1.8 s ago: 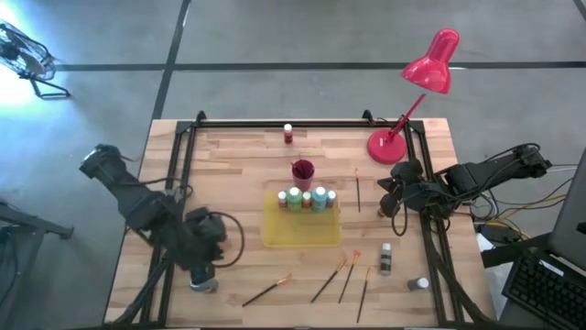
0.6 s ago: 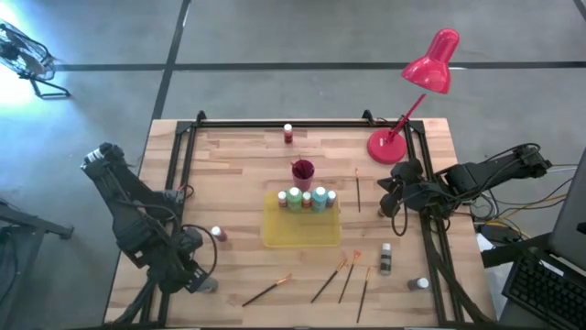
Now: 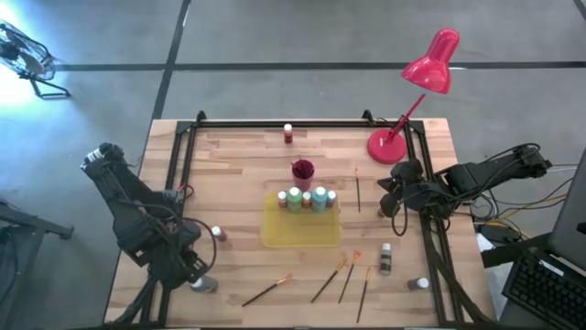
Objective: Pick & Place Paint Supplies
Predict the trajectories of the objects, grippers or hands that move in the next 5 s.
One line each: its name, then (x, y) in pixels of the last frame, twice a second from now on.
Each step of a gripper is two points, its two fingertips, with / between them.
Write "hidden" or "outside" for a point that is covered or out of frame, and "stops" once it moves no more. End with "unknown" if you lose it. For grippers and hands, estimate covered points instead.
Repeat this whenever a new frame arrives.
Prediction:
robot's left gripper: (189, 257)/(194, 262) (193, 259)/(197, 264) (197, 256)/(201, 262) (188, 264)/(193, 268) (186, 267)/(192, 272) (193, 274)/(198, 279) (192, 272)/(197, 278) (188, 270)/(196, 279) (194, 264)/(203, 276) (191, 263)/(202, 277) (198, 265)/(202, 272)

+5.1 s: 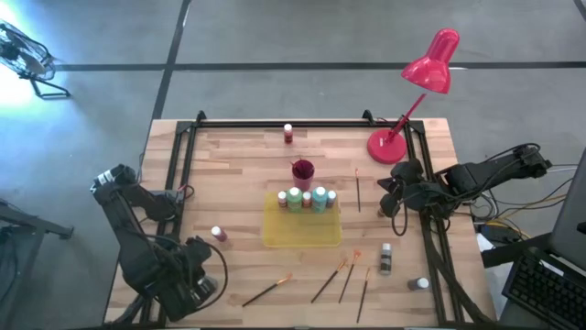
robot's left gripper: (199, 267)/(201, 271) (202, 267)/(202, 268) (191, 274)/(199, 280) (188, 275)/(201, 284) (190, 277)/(202, 286) (192, 277)/(204, 287) (193, 278)/(203, 286) (194, 278)/(201, 284) (199, 270)/(205, 276) (211, 260)/(215, 268) (222, 248)/(225, 257)

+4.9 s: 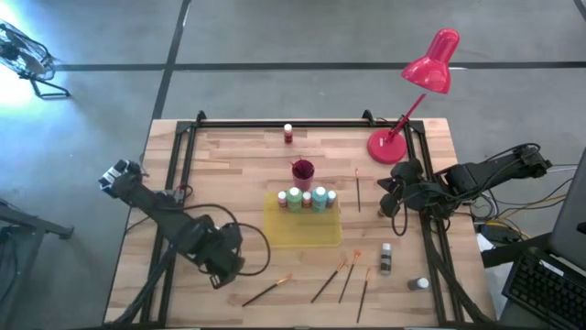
gray paint bottle with white cap: hidden hidden (254, 228) (263, 212) (269, 204) (271, 199) stops
robot's left gripper: (219, 252)/(222, 260) (234, 233)/(236, 242) (247, 208)/(249, 216) (255, 195)/(256, 203) (263, 189)/(264, 197) (265, 187)/(266, 195) (265, 185)/(266, 194) (265, 179)/(268, 192) (271, 182)/(273, 196) (269, 207)/(270, 212) (255, 217)/(255, 218)

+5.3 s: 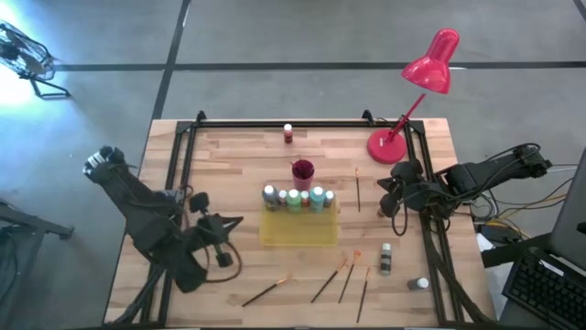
robot's left gripper: (242, 216)/(242, 217) (233, 212)/(233, 212) (231, 212)/(231, 213) (231, 212)/(231, 212) (231, 212)/(231, 212) (231, 212)/(231, 212) (231, 212)/(231, 213) (231, 211)/(231, 211) (227, 196)/(227, 197) stops
robot's right gripper: (378, 182)/(378, 182) (378, 182)/(378, 182) (378, 182)/(378, 182) (377, 182)/(377, 182) (370, 178)/(370, 178) (370, 169)/(371, 169) (372, 163)/(380, 160) (365, 162)/(374, 160) (358, 166)/(366, 164) (353, 168)/(362, 166) (352, 171)/(358, 169)

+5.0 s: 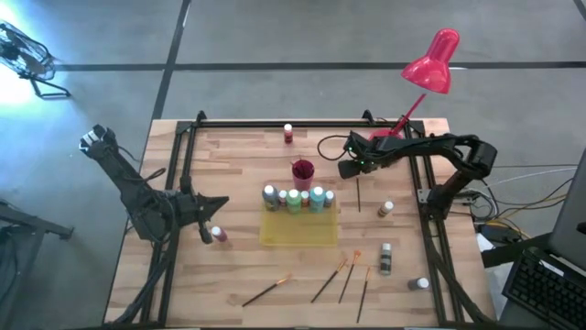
thin black paintbrush: (358, 190) (358, 190) (363, 191) (361, 189) (358, 187) (352, 180) (336, 155) (321, 152) (308, 155) (304, 160) (302, 165)
robot's right gripper: (352, 171)/(358, 169) (354, 171)/(357, 170) (355, 170)/(355, 170) (353, 166)/(353, 166) (350, 164)/(350, 164) (344, 158)/(344, 158) (333, 137)/(333, 137) (306, 133)/(306, 133) (301, 142)/(301, 142) (306, 148)/(306, 148) (298, 152)/(298, 152)

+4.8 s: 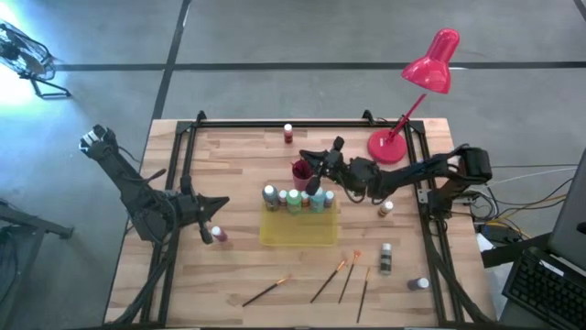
robot's left gripper: (227, 197)/(227, 197) (227, 197)/(227, 197) (227, 197)/(227, 197) (227, 197)/(227, 197) (227, 197)/(227, 197) (228, 198)/(228, 198) (228, 198)/(228, 198) (228, 198)/(228, 198) (228, 197)/(228, 198) (228, 173)/(230, 176) (237, 120)/(244, 130)
robot's right gripper: (300, 150)/(300, 150) (298, 154)/(298, 154) (299, 156)/(299, 156) (298, 157)/(299, 156) (295, 150)/(300, 143) (296, 126)/(305, 117) (304, 133)/(313, 122) (339, 136)/(346, 129) (364, 134)/(368, 128) (372, 129)/(374, 127) (370, 130)/(371, 128)

